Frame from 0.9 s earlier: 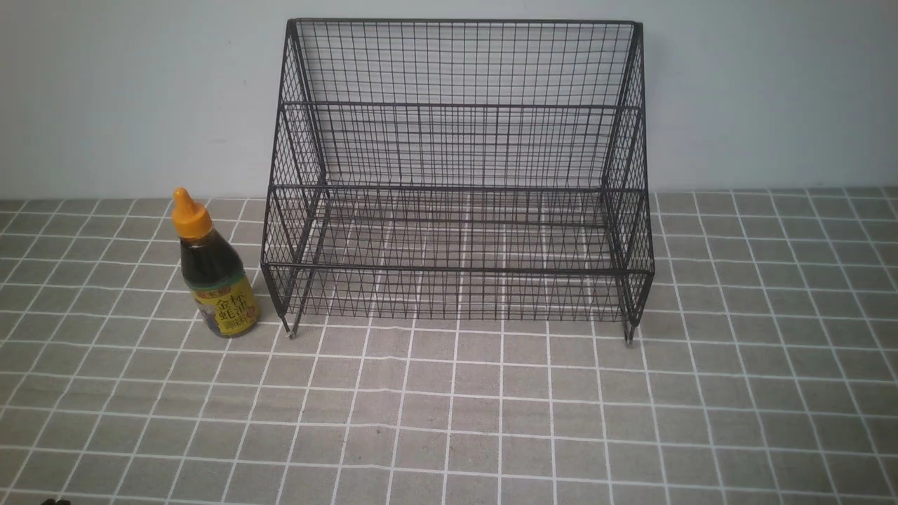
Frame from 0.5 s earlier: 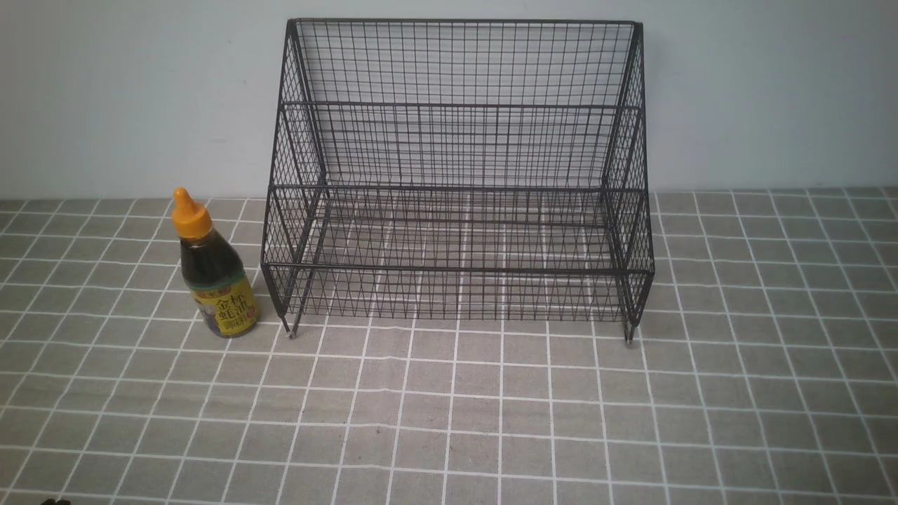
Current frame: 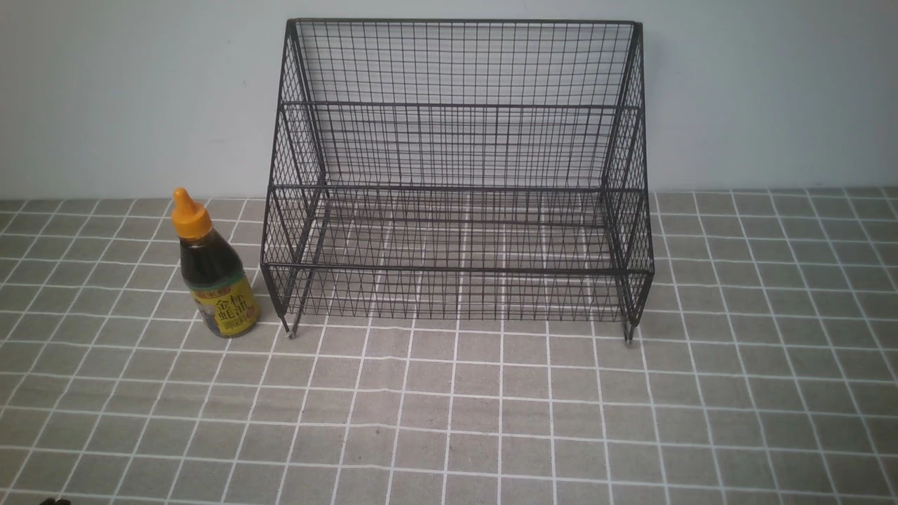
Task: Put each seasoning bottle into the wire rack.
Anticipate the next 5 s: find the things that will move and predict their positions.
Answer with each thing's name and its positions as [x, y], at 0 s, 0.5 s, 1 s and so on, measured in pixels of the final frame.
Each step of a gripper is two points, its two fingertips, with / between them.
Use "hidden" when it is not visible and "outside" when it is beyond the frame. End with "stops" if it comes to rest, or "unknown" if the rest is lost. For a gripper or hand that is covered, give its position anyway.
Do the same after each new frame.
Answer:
oyster sauce bottle with orange cap: [215, 271] [215, 271] [215, 271] [215, 271] [215, 271] [205, 268] [149, 150] [239, 167] [328, 184] [335, 234] [335, 234]
robot's left gripper: outside outside [21, 301]/[35, 301] [105, 185]/[172, 184] [175, 192]/[229, 191] [183, 195]/[211, 194] [118, 49]/[154, 50] [215, 50]/[244, 50] [317, 99]/[343, 103] [333, 147]/[365, 158] [202, 88]/[249, 98]

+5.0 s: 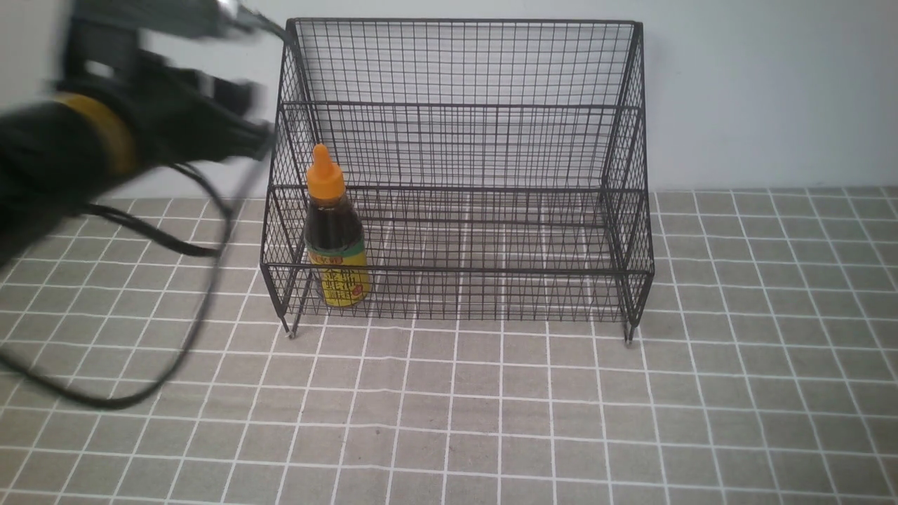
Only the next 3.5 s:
robot's left gripper: [202, 88]/[249, 98] [8, 255]/[9, 255] [22, 291]/[22, 291] outside outside stops

